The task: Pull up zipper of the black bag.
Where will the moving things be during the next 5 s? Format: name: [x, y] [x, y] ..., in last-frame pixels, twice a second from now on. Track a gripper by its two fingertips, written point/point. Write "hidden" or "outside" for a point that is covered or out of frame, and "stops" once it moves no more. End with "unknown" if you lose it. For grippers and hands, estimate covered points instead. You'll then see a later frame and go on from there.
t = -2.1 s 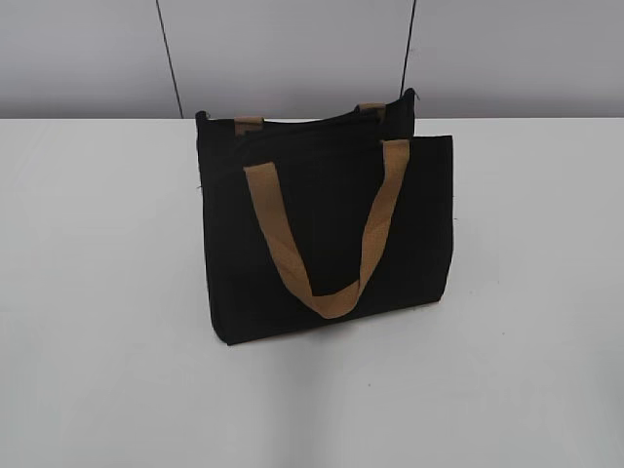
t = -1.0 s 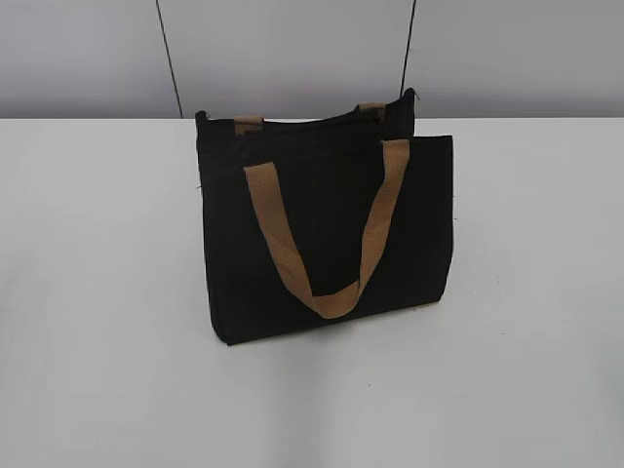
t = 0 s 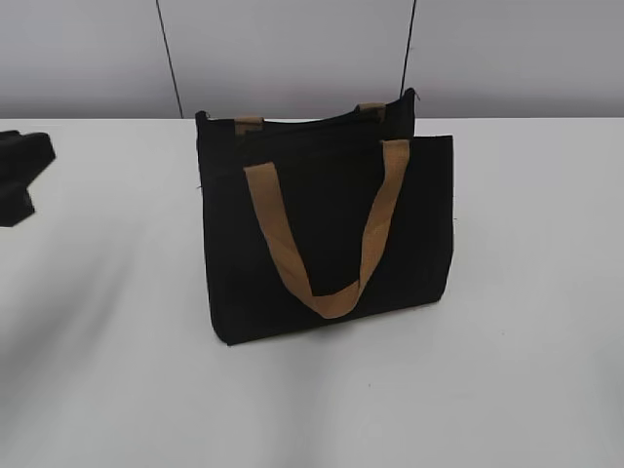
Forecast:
metal zipper pull with ring: hidden hidden hidden hidden hidden hidden [174, 137] [209, 149] [216, 140] [223, 130] [223, 130]
robot's left gripper: [26, 145]/[52, 148] [142, 228]/[164, 238] [188, 240]/[213, 255] [201, 234]/[224, 249] [213, 227]/[233, 242] [214, 239]/[215, 239] [179, 168]/[179, 168] [150, 107]/[150, 107] [144, 75]/[144, 75] [146, 64]/[146, 64] [147, 64]/[147, 64]
robot's right gripper: outside outside outside outside outside outside outside outside outside [533, 273]/[561, 235] [338, 186]/[357, 152]

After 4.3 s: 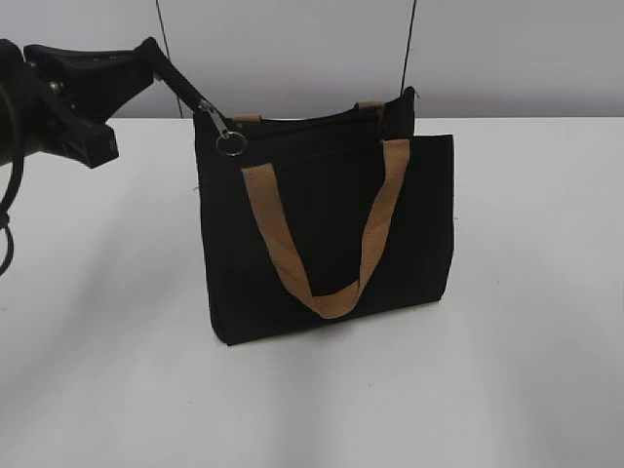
metal zipper pull with ring: [223, 130] [223, 130] [222, 131] [222, 131] [221, 131] [226, 132] [235, 134] [246, 136] [306, 130] [365, 124] [388, 129]
robot's left gripper: [146, 66]/[146, 66] [147, 64]/[147, 64] [147, 63]/[147, 63] [147, 63]/[147, 63] [147, 63]/[147, 63] [147, 63]/[147, 63] [132, 119]/[132, 119] [112, 158]/[112, 158] [110, 161]/[110, 161] [110, 162]/[110, 162] [88, 167]/[115, 169]
robot's right gripper: outside [420, 226]/[440, 188] [265, 146]/[281, 121] [237, 144]/[250, 125] [230, 146]/[240, 134] [232, 142]/[232, 142] [243, 142]/[243, 142] [274, 136]/[274, 136] [359, 120]/[359, 120] [429, 113]/[429, 113] [394, 108]/[418, 103]

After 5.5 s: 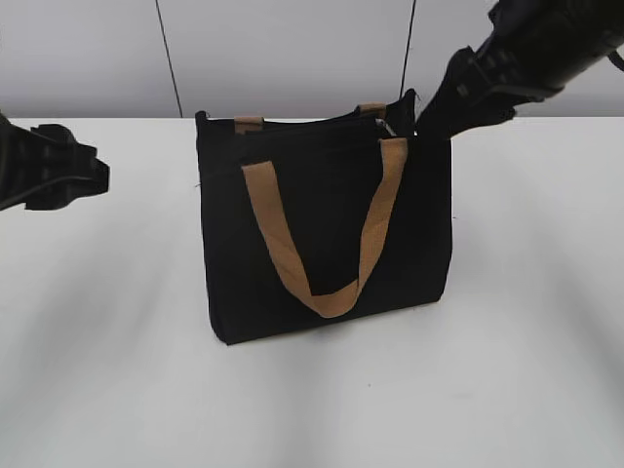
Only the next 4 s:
robot's left gripper: [67, 183]/[112, 183] outside/[5, 201] outside outside stops
robot's right gripper: [416, 137]/[445, 123] [498, 203]/[533, 178] outside outside stops

